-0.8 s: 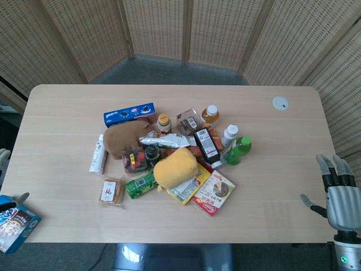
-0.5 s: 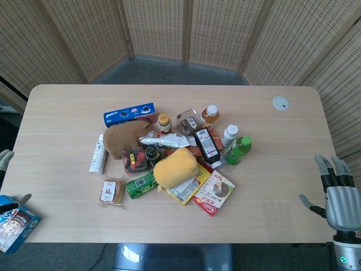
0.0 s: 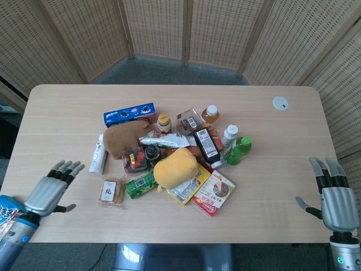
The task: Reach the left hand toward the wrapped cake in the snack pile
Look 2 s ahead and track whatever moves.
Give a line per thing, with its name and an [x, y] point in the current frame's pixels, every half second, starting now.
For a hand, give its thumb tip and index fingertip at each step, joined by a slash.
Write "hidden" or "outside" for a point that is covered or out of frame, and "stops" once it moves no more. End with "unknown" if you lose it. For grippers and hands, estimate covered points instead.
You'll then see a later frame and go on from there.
left robot hand: [75, 205]/[84, 166] [92, 208]/[104, 171] [107, 208]/[120, 176] [111, 202]/[120, 178] [113, 202]/[121, 178]

